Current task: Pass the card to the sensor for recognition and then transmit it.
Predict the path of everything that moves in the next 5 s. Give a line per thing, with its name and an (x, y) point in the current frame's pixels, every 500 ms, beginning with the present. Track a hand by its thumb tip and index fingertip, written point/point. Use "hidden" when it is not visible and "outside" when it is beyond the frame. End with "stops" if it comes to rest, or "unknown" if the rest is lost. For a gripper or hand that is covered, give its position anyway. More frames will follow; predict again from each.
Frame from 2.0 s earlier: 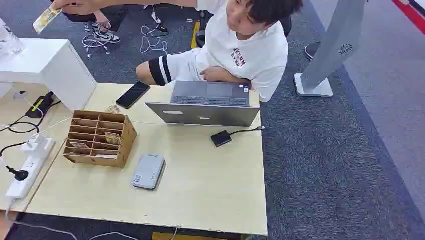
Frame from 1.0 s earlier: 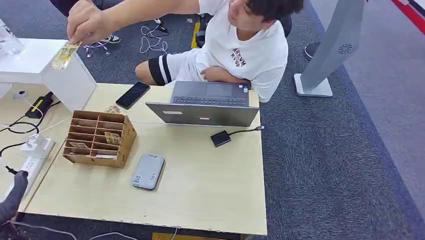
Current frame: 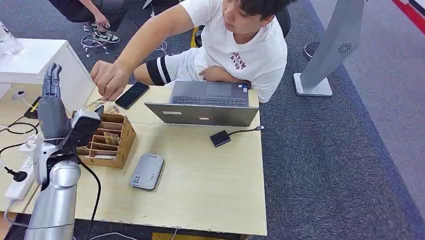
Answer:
yellow printed card: (95, 105) (103, 89) (110, 74) (110, 64) (121, 96) (129, 128) (139, 146) (147, 160) (144, 165) (143, 162) (135, 131)
robot hand: (81, 113)/(59, 66) (96, 97)/(81, 48) (108, 81)/(99, 36) (105, 68)/(101, 53) (117, 101)/(114, 91) (132, 131)/(131, 123) (141, 149)/(141, 140) (147, 163)/(147, 153) (143, 169)/(144, 159) (141, 165)/(143, 155) (134, 134)/(134, 125)
human hand on the left: (106, 97)/(101, 93) (114, 83)/(110, 80) (121, 72)/(117, 68) (121, 69)/(114, 58) (206, 36)/(211, 36) (226, 21)/(232, 23) (220, 41)/(221, 44) (215, 63)/(210, 68) (210, 63)/(204, 73) (207, 64)/(201, 74) (200, 60)/(193, 68)
human hand on the right: (199, 72)/(203, 78) (199, 72)/(203, 78) (199, 72)/(203, 78) (199, 72)/(203, 78) (200, 71)/(203, 77) (200, 69)/(204, 75) (203, 66)/(203, 72) (206, 62)/(203, 69) stops

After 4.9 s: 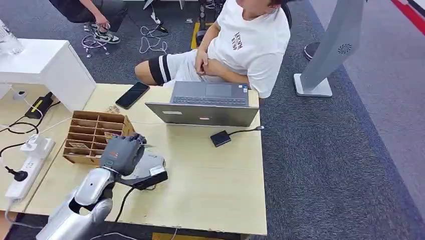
yellow printed card: (141, 145) (108, 73) (96, 70) (100, 73) (129, 86) (148, 103) (151, 107) stops
robot hand: (141, 149)/(143, 140) (103, 76)/(101, 68) (91, 74)/(89, 65) (86, 79)/(83, 62) (91, 93)/(86, 57) (103, 120)/(100, 79) (110, 147)/(110, 107) (105, 168)/(110, 128) (95, 174)/(98, 135) (85, 178)/(83, 138) (86, 175)/(83, 137)
human hand on the left: (207, 64)/(201, 74) (173, 46)/(163, 45) (127, 62)/(119, 58) (108, 74)/(101, 71) (129, 83)/(122, 81) (142, 88)/(133, 89) (192, 79)/(187, 82) (205, 73)/(204, 80) stops
background person's hand: (110, 25)/(106, 30) (110, 25)/(106, 30) (109, 25)/(106, 30) (109, 25)/(106, 30) (109, 25)/(106, 30) (109, 24)/(106, 29) (110, 23)/(107, 28) (114, 17)/(114, 23) outside outside outside

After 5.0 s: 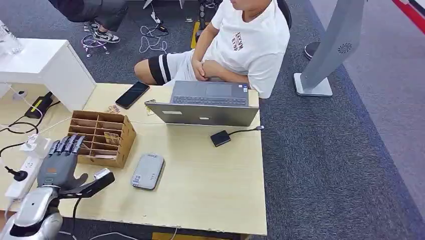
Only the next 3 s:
pale printed card: (79, 147) hidden hidden hidden (99, 143) (103, 122) (89, 75)
robot hand: (86, 175)/(83, 137) (94, 168)/(90, 129) (91, 158)/(89, 147) (93, 150)/(92, 141) (95, 143)/(95, 135) (96, 119)/(98, 112) (80, 71)/(81, 64)
human hand on the left: (204, 73)/(204, 80) (203, 73)/(203, 80) (203, 73)/(203, 80) (203, 73)/(203, 80) (203, 73)/(203, 80) (173, 61)/(171, 67) (112, 51)/(104, 46)

